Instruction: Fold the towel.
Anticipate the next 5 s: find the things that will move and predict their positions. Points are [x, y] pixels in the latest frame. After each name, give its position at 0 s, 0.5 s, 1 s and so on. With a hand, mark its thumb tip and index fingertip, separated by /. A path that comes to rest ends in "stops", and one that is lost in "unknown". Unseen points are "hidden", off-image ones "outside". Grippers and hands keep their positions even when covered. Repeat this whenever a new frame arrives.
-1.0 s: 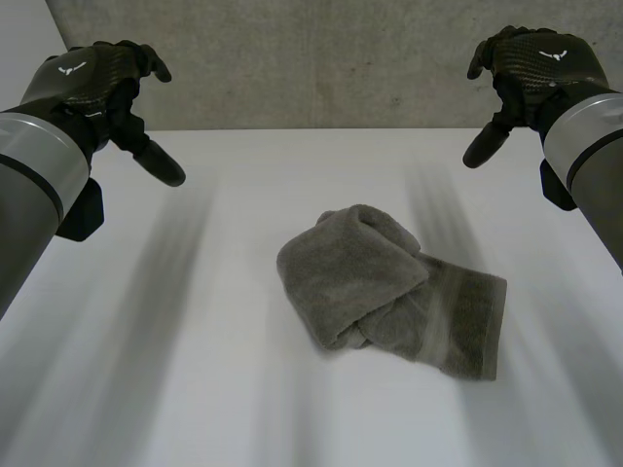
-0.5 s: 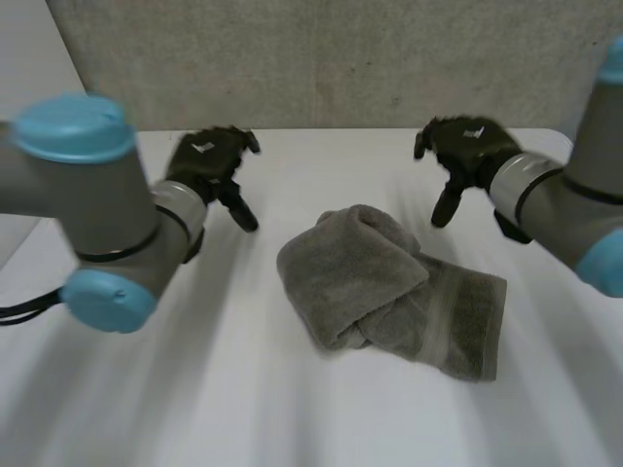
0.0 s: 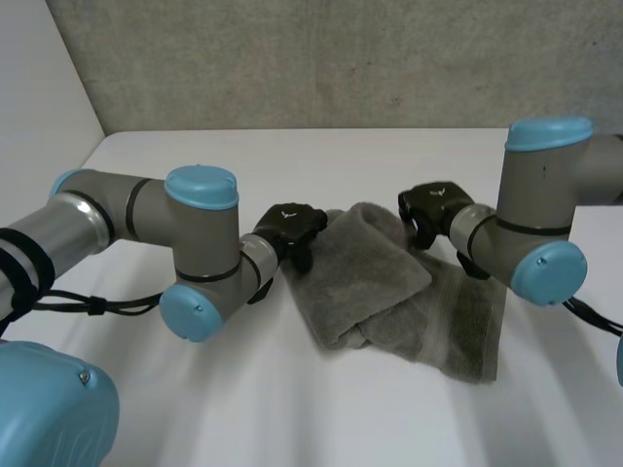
gray towel: [391, 290] [355, 44] [317, 202] [300, 251] [296, 254] [295, 252] [305, 253] [323, 256] [330, 240] [335, 219] [327, 171]
left hand: [305, 269]/[320, 233] outside [214, 288]/[225, 257] [200, 322]/[212, 286] [190, 333]/[201, 295] [187, 335]/[197, 297] [181, 331]/[189, 296] [171, 325]/[177, 294] [155, 293]/[162, 262] [136, 255]/[146, 221] outside
right hand: [421, 245]/[407, 223] outside [361, 304]/[329, 273] [375, 268]/[334, 218] [364, 254]/[328, 213] [358, 244]/[330, 216] [411, 245]/[388, 219] [498, 254]/[478, 225] [536, 223]/[520, 193] [562, 182]/[549, 152] outside

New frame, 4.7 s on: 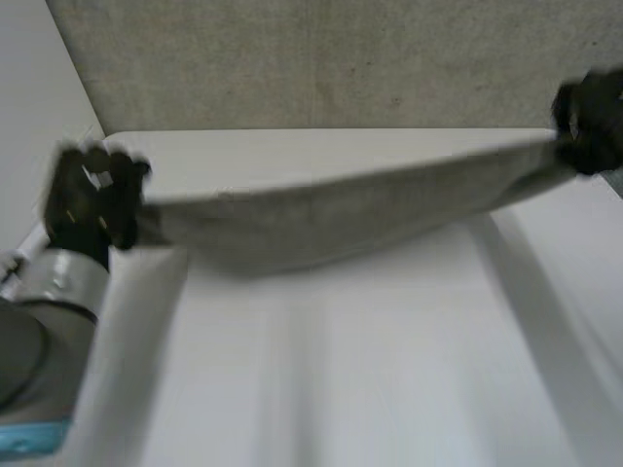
gray towel: [337, 210] [321, 145] [308, 105] [311, 170] [314, 235] [318, 257] [319, 251] [317, 252] [361, 253] [335, 260] [317, 266]
left hand: [128, 239]/[140, 205] outside outside outside [131, 245]/[151, 211] [168, 230]/[181, 201] [176, 224]/[186, 174] [159, 247]/[165, 154] [155, 256]/[157, 150] [157, 246]/[156, 137] [173, 254]/[178, 151]
right hand: [572, 165]/[561, 136] outside outside outside [515, 229]/[490, 200] [489, 218]/[467, 191] [476, 227]/[455, 189] [490, 270]/[466, 232] [551, 225]/[535, 202] [339, 239]/[318, 213] [368, 265]/[339, 227]

